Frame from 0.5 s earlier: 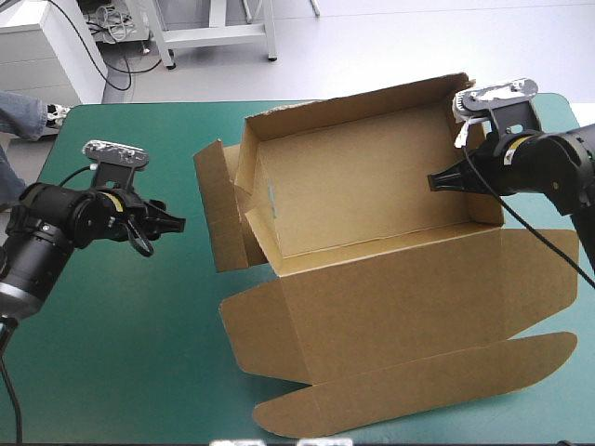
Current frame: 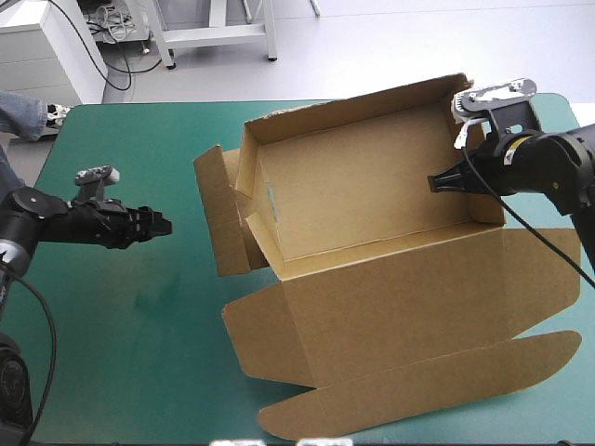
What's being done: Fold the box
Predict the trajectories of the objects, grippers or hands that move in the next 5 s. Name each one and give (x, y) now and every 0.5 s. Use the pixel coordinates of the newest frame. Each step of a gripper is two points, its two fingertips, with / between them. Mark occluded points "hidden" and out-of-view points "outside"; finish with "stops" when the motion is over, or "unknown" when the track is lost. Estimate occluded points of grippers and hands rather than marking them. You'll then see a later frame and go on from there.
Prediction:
brown cardboard box: (382, 259) (382, 263) (382, 266) (382, 269) (378, 268) (358, 270) (332, 271) (311, 283) (305, 294) stops
left gripper: (171, 224)/(171, 231) (200, 212)/(200, 219) (228, 201)/(228, 207) (257, 190)/(257, 195) (250, 185)/(252, 192) (253, 182)/(253, 190) (221, 176)/(220, 182) (209, 182)/(204, 187) (224, 197)/(214, 200) (239, 214)/(215, 211) (236, 193)/(204, 189)
right gripper: (462, 167)/(469, 166) (455, 168)/(461, 167) (447, 168)/(454, 168) (440, 169)/(446, 168) (435, 166)/(441, 165) (413, 169)/(419, 168) (387, 174)/(393, 173) (367, 185)/(374, 184) (362, 200)/(369, 199) (359, 210)/(383, 205) (363, 185)/(389, 182)

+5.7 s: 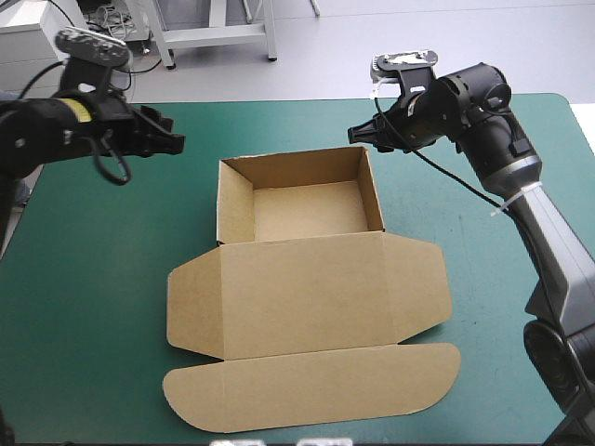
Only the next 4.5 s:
brown cardboard box: (305, 294) (305, 294) (321, 289) (337, 284) (382, 277) (450, 268) (518, 259) (525, 257) stops
left gripper: (172, 122)/(144, 129) (122, 222)/(87, 229) (120, 279)/(80, 290) (119, 335)/(75, 350) (118, 360)/(73, 376) stops
right gripper: (381, 151)/(409, 151) (377, 172)/(403, 172) (385, 183)/(404, 182) (393, 193)/(405, 192) (438, 195)/(445, 194) (513, 190)/(517, 192) (587, 185)/(589, 189) outside outside (573, 297)/(593, 304)

